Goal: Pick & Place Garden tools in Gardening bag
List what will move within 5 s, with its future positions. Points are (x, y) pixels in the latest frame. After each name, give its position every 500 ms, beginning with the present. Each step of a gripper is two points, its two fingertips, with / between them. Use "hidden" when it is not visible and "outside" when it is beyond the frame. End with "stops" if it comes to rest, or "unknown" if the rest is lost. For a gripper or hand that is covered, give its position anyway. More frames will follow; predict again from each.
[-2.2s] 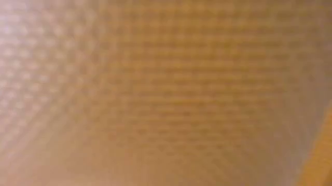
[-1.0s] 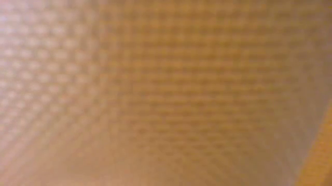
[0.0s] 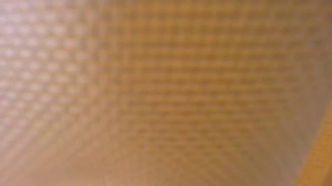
beige and green canvas gardening bag: (166, 88) (166, 88) (166, 88) (166, 88) (166, 88) (166, 88) (166, 88) (166, 87) (166, 85) (166, 84) (167, 80)
robot's left gripper: (93, 46)/(90, 38) (101, 14)/(95, 2) outside outside outside outside outside (112, 28)/outside (112, 27)/outside (112, 18)/outside (110, 8)/(111, 6)
robot's right gripper: (287, 25)/(273, 34) (287, 16)/(273, 26) stops

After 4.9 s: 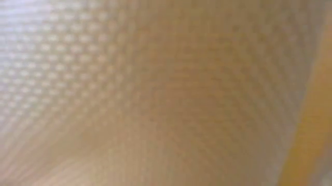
beige and green canvas gardening bag: (166, 82) (169, 75) (170, 58) (155, 63) (160, 73) (164, 82) (169, 89) (174, 89) stops
robot's left gripper: (112, 9)/(112, 7) (121, 16)/(121, 15) (132, 30)/(133, 29) (138, 43)/(138, 43) (144, 58)/(144, 58) (153, 64)/(153, 63) (161, 78)/(161, 78) (163, 78)/(166, 77) (162, 79)/(167, 76) (161, 73)/(168, 67) (160, 63)/(167, 58)

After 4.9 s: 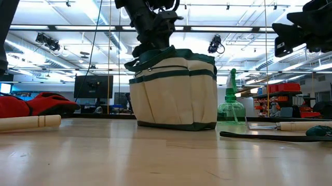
red and black gardening glove: (35, 106) (35, 106) (35, 106) (35, 106) (35, 106) (35, 106) (35, 106) (36, 105) (40, 103) (52, 89) (82, 57)
robot's left gripper: (161, 67)/(168, 61) (145, 42)/(150, 39) (90, 37)/(96, 37) (57, 42)/(65, 43) (14, 68)/(27, 70) outside/(14, 94) (0, 107)/(18, 108) (2, 117)/(11, 117) (12, 116)/(16, 117) (36, 92)/(38, 92) (70, 66)/(72, 65)
robot's right gripper: (287, 17)/(273, 27) (287, 16)/(273, 26) (281, 20)/(269, 29) (281, 20)/(269, 29) (281, 23)/(269, 32) (281, 25)/(269, 33) stops

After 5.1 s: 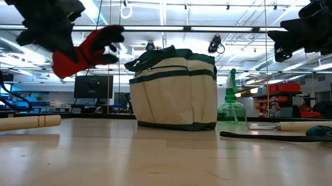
red and black gardening glove: (88, 51) (103, 34) (117, 18) (132, 1) (155, 1) (176, 6) (190, 14) (196, 21) (196, 25) (188, 30) (188, 30)
robot's left gripper: (75, 61)/(77, 60) (96, 37)/(98, 35) (118, 10)/(119, 7) outside outside (178, 12)/(178, 10) (187, 24)/(187, 22) (190, 40)/(190, 37) (187, 51)/(188, 49) (182, 56)/(183, 54) (182, 56)/(183, 53)

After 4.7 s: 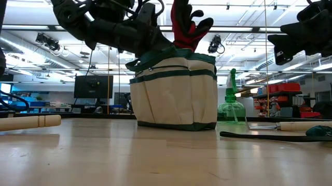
red and black gardening glove: (189, 30) (188, 30) (188, 31) (205, 44) (201, 48) (197, 52) (193, 56) stops
robot's left gripper: (182, 56)/(183, 54) (182, 57)/(183, 53) (181, 57)/(183, 51) (181, 59)/(184, 49) (181, 58)/(184, 48) (181, 52)/(184, 41) (180, 40)/(182, 28) (165, 29)/(164, 12) (110, 29)/(109, 9) (30, 63)/(29, 47) outside

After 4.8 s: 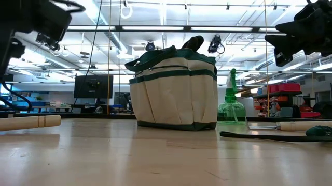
wooden-handled garden tool: (21, 123) (21, 123) (21, 123) (21, 123) (20, 123) (16, 123) (11, 123) (18, 123) stops

